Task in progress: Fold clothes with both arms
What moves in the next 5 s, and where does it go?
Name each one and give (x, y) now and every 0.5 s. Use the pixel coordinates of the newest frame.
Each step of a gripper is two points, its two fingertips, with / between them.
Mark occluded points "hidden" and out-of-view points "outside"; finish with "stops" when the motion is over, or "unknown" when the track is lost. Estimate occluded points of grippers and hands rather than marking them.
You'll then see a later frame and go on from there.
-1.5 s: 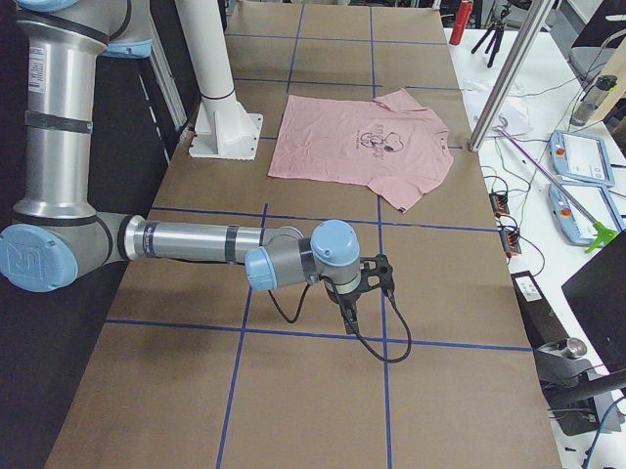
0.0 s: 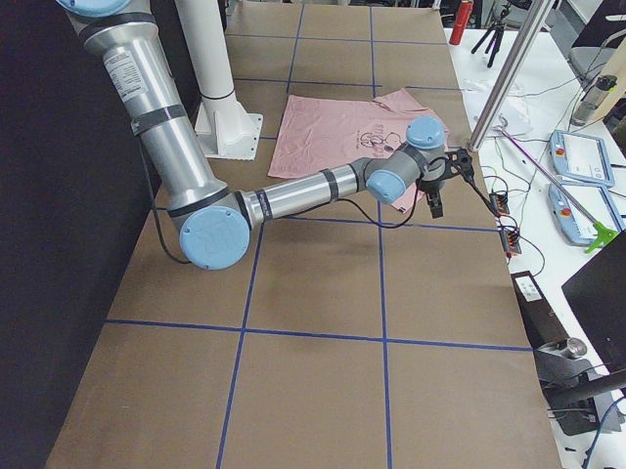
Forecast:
robot's left gripper: outside/(382, 3) outside/(381, 5) outside/(381, 5) outside/(381, 5) outside/(381, 5) outside/(381, 5) outside/(381, 5) outside/(381, 5) outside/(381, 5) outside/(381, 6) (393, 10)/(385, 17)
robot's right gripper: (428, 190)/(436, 215) (417, 186)/(419, 201) (408, 194)/(410, 208) (405, 201)/(407, 212) (404, 204)/(406, 215) (405, 205)/(406, 213) (408, 200)/(408, 200) (410, 165)/(410, 165) (407, 156)/(407, 156) (407, 147)/(407, 152) (412, 135)/(415, 150)

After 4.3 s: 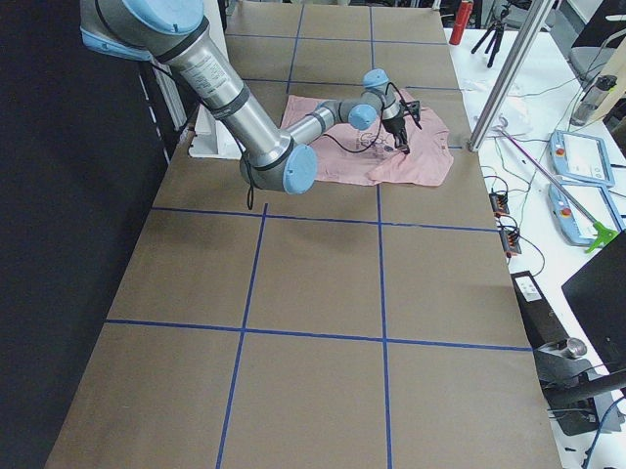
robot's left gripper: outside/(381, 6) (391, 2)/(381, 9) (394, 27)/(389, 34) (397, 59)/(397, 66) (400, 82)/(400, 88) (401, 89)/(401, 96) (401, 93)/(401, 97) (402, 94)/(402, 94) (401, 93)/(401, 94) (400, 107)/(400, 107) (395, 104)/(397, 112)
robot's right gripper: (407, 153)/(407, 154) (409, 139)/(409, 148) (418, 142)/(424, 160) (417, 166)/(428, 186) (417, 169)/(428, 188) (417, 170)/(428, 189) (417, 170)/(428, 189) (417, 170)/(428, 190) (417, 170)/(427, 190) (416, 170)/(426, 190) (409, 162)/(417, 182)

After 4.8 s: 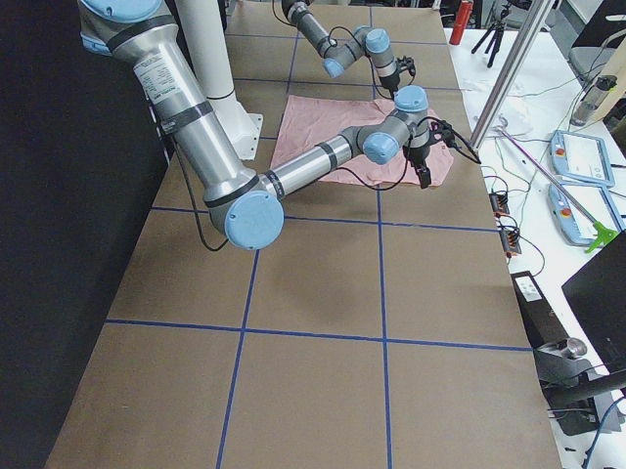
robot's left gripper: (398, 107)/(399, 112) (381, 93)/(383, 103) (347, 90)/(346, 98) (315, 89)/(314, 97) (299, 93)/(298, 101) (295, 96)/(294, 103) (294, 98)/(293, 103) stops
robot's right gripper: (414, 167)/(423, 187) (390, 149)/(394, 170) (333, 142)/(331, 161) (296, 141)/(291, 158) (291, 140)/(286, 157) (291, 139)/(286, 157) (291, 139)/(286, 157) (291, 140)/(286, 158) (291, 140)/(286, 158) (287, 144)/(282, 160) (280, 162)/(276, 172)

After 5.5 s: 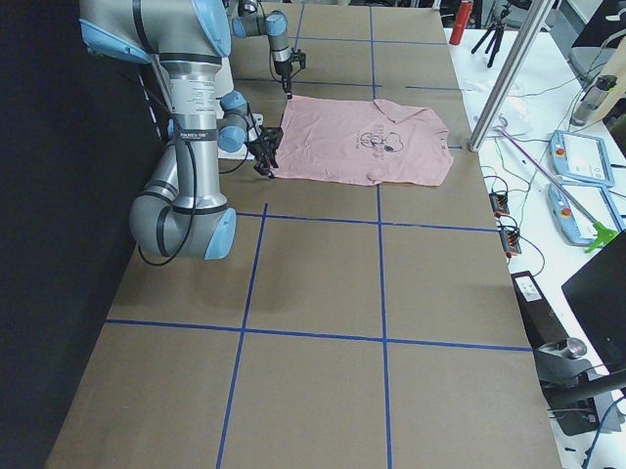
pink T-shirt: (361, 142) (361, 142) (361, 142) (361, 141) (349, 136) (337, 131) (343, 132) (355, 134) (359, 135) stops
robot's left gripper: (290, 101)/(290, 102) (290, 101)/(290, 102) (290, 101)/(290, 102) (290, 99)/(290, 99) (274, 63)/(274, 63) (277, 46)/(277, 47) (322, 58)/(322, 58) (359, 68)/(359, 68) (378, 86)/(378, 86) (380, 93)/(380, 93) (380, 93)/(380, 94)
robot's right gripper: (276, 169)/(273, 178) (275, 172)/(272, 180) (273, 174)/(273, 176) (274, 171)/(274, 171) (267, 143)/(267, 144) (265, 126)/(265, 126) (323, 126)/(323, 126) (370, 143)/(370, 143) (389, 159)/(389, 159) (394, 166)/(394, 166) (398, 169)/(398, 169)

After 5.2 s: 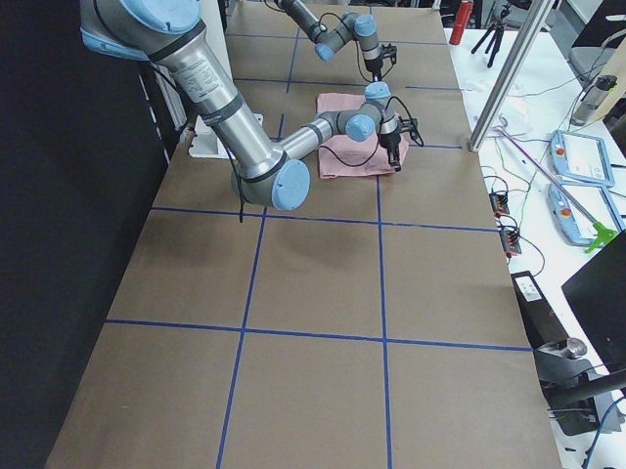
pink T-shirt: (361, 136) (361, 137) (361, 137) (361, 137) (361, 137) (361, 137) (361, 137) (360, 134) (365, 127) (376, 117) (384, 111)
robot's left gripper: (380, 93)/(380, 94) (380, 93)/(380, 94) (377, 83)/(376, 91) (355, 76)/(353, 86) (328, 90)/(327, 97) (321, 96)/(321, 101) (321, 98)/(321, 101) (321, 98)/(321, 98) (343, 85)/(343, 85) (389, 78)/(389, 79) (409, 73)/(409, 74)
robot's right gripper: (398, 171)/(398, 171) (398, 173)/(398, 173) (398, 162)/(399, 173) (392, 153)/(395, 170) (390, 153)/(394, 170) (390, 154)/(394, 171) (390, 155)/(393, 172) stops

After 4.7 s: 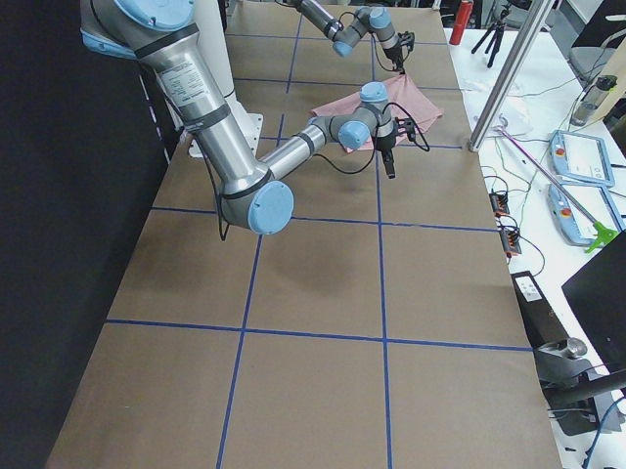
pink T-shirt: (380, 113) (387, 109) (388, 109) (388, 109) (388, 109) (388, 109) (388, 109) (387, 109) (381, 117) (372, 126) (367, 132)
robot's left gripper: (402, 76)/(402, 76) (411, 71)/(410, 72) (412, 64)/(408, 75) stops
robot's right gripper: (389, 161)/(392, 178) (389, 156)/(391, 173) (393, 130)/(390, 142) (388, 126)/(385, 135) (383, 131)/(381, 138) (380, 135)/(379, 140) (379, 136)/(378, 141) (378, 139)/(378, 141) (379, 138)/(379, 138) (359, 151)/(359, 151) (326, 162)/(326, 162)

